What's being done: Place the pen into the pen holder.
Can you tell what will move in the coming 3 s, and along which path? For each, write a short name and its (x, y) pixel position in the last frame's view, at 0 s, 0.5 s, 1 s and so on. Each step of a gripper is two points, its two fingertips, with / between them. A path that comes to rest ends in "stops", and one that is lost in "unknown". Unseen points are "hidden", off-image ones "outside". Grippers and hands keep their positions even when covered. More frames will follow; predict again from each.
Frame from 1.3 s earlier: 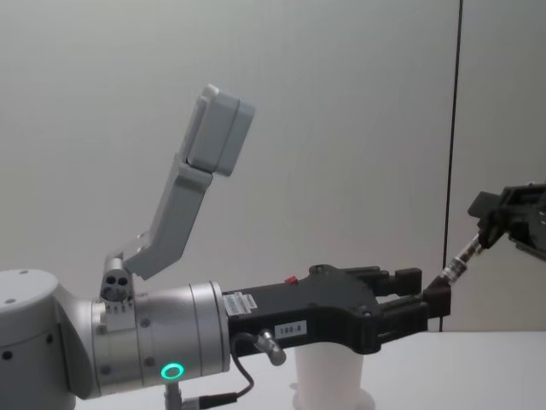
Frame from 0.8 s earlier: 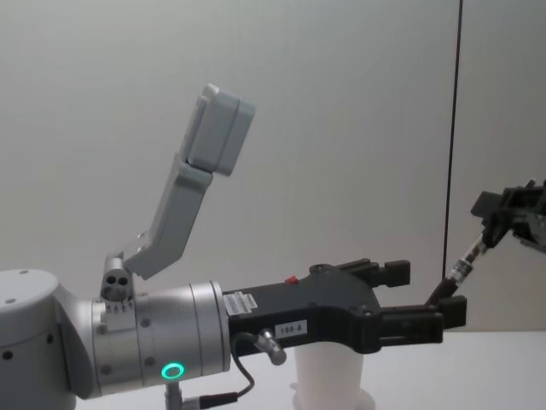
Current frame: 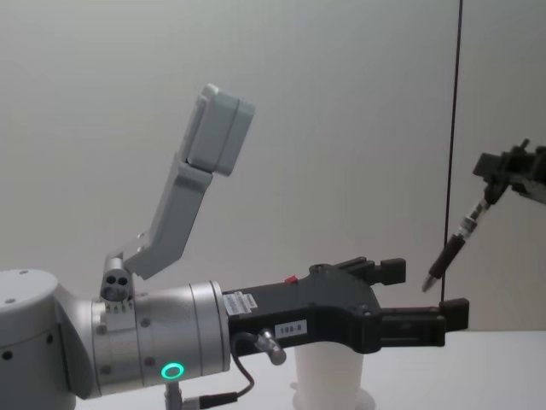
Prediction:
black and clear pen: (475, 215) (440, 204) (410, 208) (384, 219) (364, 239) (351, 256) hidden
right gripper: (479, 165)/(491, 169) (442, 156)/(452, 160) (409, 162)/(417, 165) (381, 176)/(388, 178) (360, 199)/(366, 200) (344, 218)/(350, 219) (331, 227)/(349, 229)

